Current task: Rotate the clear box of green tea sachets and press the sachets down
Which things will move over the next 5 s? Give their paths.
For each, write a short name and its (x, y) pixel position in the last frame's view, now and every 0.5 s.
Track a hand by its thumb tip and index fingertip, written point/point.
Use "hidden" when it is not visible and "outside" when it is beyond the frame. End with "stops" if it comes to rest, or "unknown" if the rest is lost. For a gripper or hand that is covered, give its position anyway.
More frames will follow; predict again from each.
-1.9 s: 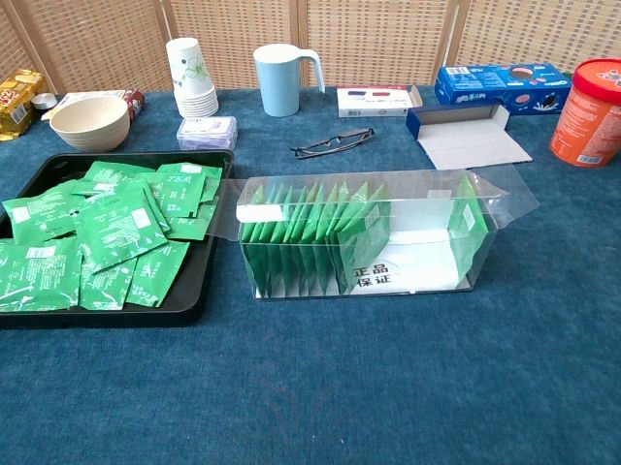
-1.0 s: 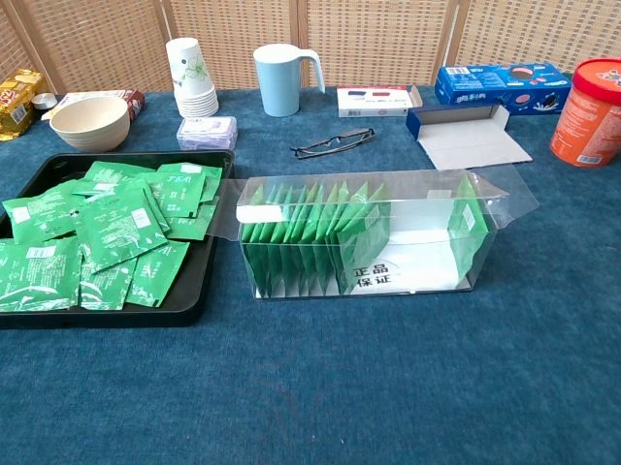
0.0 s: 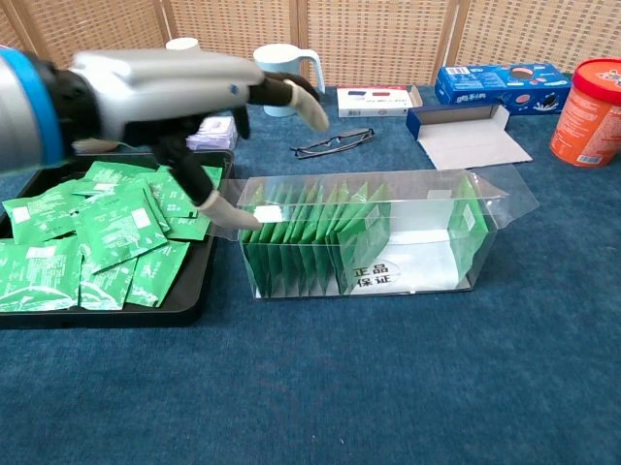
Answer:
clear plastic tea box: (368, 234) (368, 234) (368, 234) (368, 232) (368, 225) (369, 219) (361, 202) (359, 203) (354, 194) (334, 183) (316, 179)
green tea sachet: (324, 237) (324, 237) (324, 237) (324, 237) (324, 237) (325, 236) (321, 221) (320, 223) (324, 215) (330, 204) (324, 202)
green tea sachet: (336, 236) (336, 236) (336, 236) (336, 236) (336, 236) (337, 235) (334, 219) (331, 221) (335, 212) (340, 198) (334, 197)
green tea sachet: (347, 235) (347, 235) (347, 235) (347, 235) (347, 235) (348, 234) (344, 217) (342, 219) (345, 209) (350, 194) (343, 191)
left robot hand: (259, 225)/(323, 128) (325, 254)/(372, 163) (339, 235)/(373, 152) (367, 183)/(382, 131) (358, 135)/(366, 106) (369, 99)/(369, 108) (361, 81)/(365, 119) (353, 75)/(353, 120) (343, 64)/(350, 106) (317, 55)/(327, 86) (279, 57)/(289, 78)

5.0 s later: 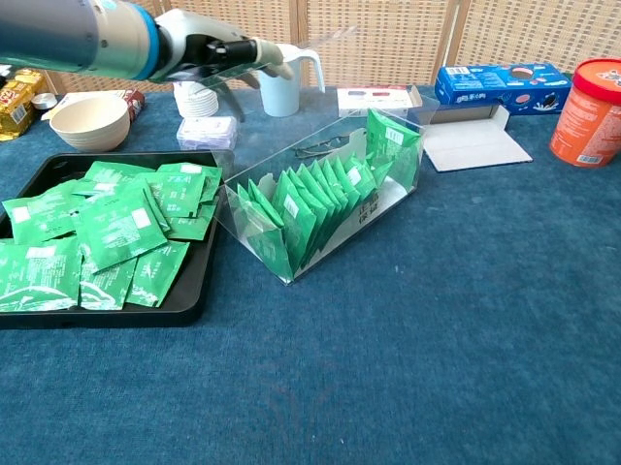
left robot hand: (279, 57)/(289, 78) (227, 80)/(239, 89) (188, 93)/(196, 64) (180, 85)/(188, 33) (149, 71)/(170, 8) (146, 84)/(193, 10) (206, 116)/(269, 48) (275, 161)/(337, 115) (324, 188)/(377, 153) (344, 194)/(387, 167) (342, 195)/(371, 173)

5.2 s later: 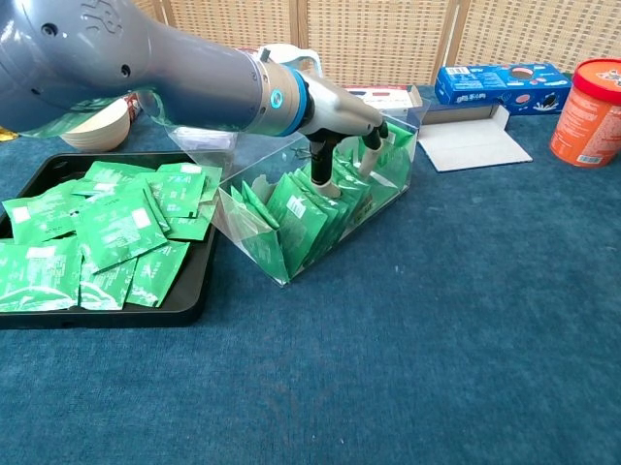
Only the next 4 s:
green tea sachet: (327, 203) (327, 181) (328, 154) (293, 60) (120, 92) (28, 203) (39, 269) stops
green tea sachet: (336, 197) (334, 174) (334, 146) (304, 47) (131, 84) (68, 177) (122, 212) stops
green tea sachet: (343, 191) (341, 168) (341, 140) (315, 37) (141, 76) (91, 160) (166, 178) stops
left robot hand: (339, 195)/(363, 175) (339, 167)/(352, 150) (338, 129)/(344, 110) (291, 24)/(302, 12) (106, 48)/(120, 41) (0, 119)/(8, 102) outside outside outside

